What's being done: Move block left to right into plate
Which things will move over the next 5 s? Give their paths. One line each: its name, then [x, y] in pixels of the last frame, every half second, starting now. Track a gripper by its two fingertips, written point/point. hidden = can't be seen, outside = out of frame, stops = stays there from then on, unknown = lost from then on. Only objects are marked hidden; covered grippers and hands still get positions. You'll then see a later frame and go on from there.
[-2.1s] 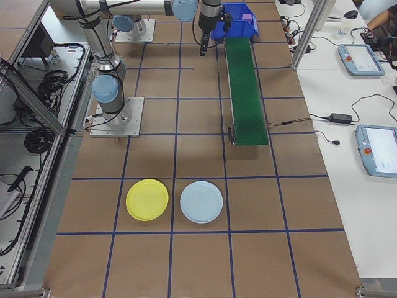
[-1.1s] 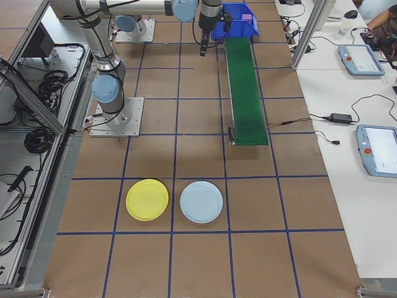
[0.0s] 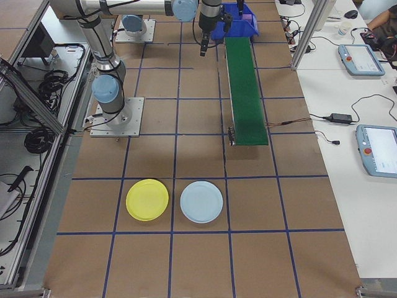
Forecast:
purple block: [247, 20] [246, 19] [245, 19] [244, 19] [244, 19] [243, 19] [243, 16] [242, 12] [241, 16] [239, 20] [240, 28]
robot's left gripper: [241, 8]/[242, 16] [248, 13]/[249, 20] [250, 17]/[250, 24] [250, 20]/[250, 25] [248, 19]/[248, 24] [247, 17]/[247, 21] [247, 16]/[247, 21] [246, 8]/[246, 13] outside/[246, 3] [243, 14]/[244, 19] [243, 29]/[243, 38]

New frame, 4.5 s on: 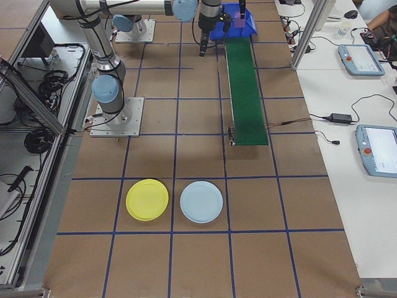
purple block: [239, 20] [240, 28] [240, 37] [241, 44] [242, 48] [242, 51] [243, 55] [244, 60] [244, 64] [245, 68] [245, 72]
robot's left gripper: [243, 14]/[244, 19] [243, 30]/[244, 37] [242, 26]/[243, 35] [241, 4]/[242, 12] [235, 1]/[236, 9] [229, 11]/[230, 19] [228, 16]/[228, 23] [227, 20]/[227, 25] [228, 17]/[229, 22] [237, 5]/[237, 11] [240, 19]/[240, 25]
robot's right gripper: [204, 44]/[202, 56] [203, 45]/[202, 57] [202, 46]/[201, 57] [202, 45]/[201, 57] [208, 46]/[207, 58] [224, 48]/[223, 61] [237, 53]/[237, 67] [242, 58]/[241, 72] [247, 58]/[245, 72] stops

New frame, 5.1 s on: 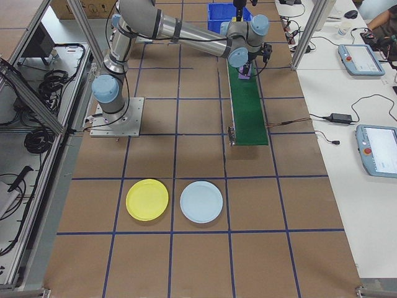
purple block: [245, 72] [247, 77] [248, 81] [252, 90] [249, 108] [230, 144] [215, 172] [205, 189] [195, 206] stops
robot's left gripper: [240, 21]/[239, 28] [237, 34]/[236, 41] [237, 35]/[236, 43] [240, 30]/[239, 39] [237, 10]/[235, 19] outside outside outside stops
robot's right gripper: [247, 60]/[244, 74] [245, 65]/[243, 76] [247, 77]/[247, 81] [252, 84]/[253, 89] [250, 102]/[252, 107] [230, 143]/[233, 150] [211, 167]/[215, 178] [197, 186]/[202, 204] [193, 185]/[198, 205] [210, 155]/[215, 173] [232, 103]/[234, 119]

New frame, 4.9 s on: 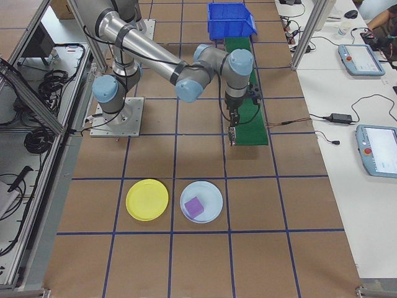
yellow block: hidden hidden hidden [242, 78] [243, 82] [243, 87] [244, 92] [242, 98] [208, 142] [179, 177] [159, 189]
robot's right gripper: [229, 111]/[232, 127] [237, 78]/[237, 92] [243, 70]/[240, 85] [243, 70]/[239, 84] [243, 73]/[239, 87] [243, 79]/[240, 91] [245, 90]/[246, 97] [242, 96]/[245, 103] [214, 141]/[218, 150] [175, 173]/[177, 185] [158, 181]/[159, 195]

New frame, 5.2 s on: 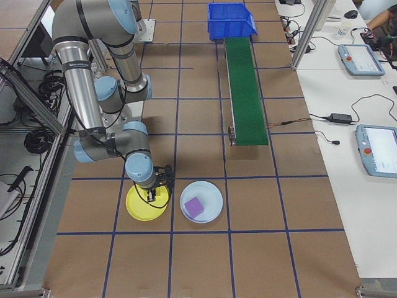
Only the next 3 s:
robot's right gripper: [153, 182]/[154, 197] [145, 184]/[146, 204] [157, 178]/[158, 198] [195, 144]/[198, 162] [214, 81]/[216, 96] [214, 43]/[215, 56] [213, 40]/[213, 53]

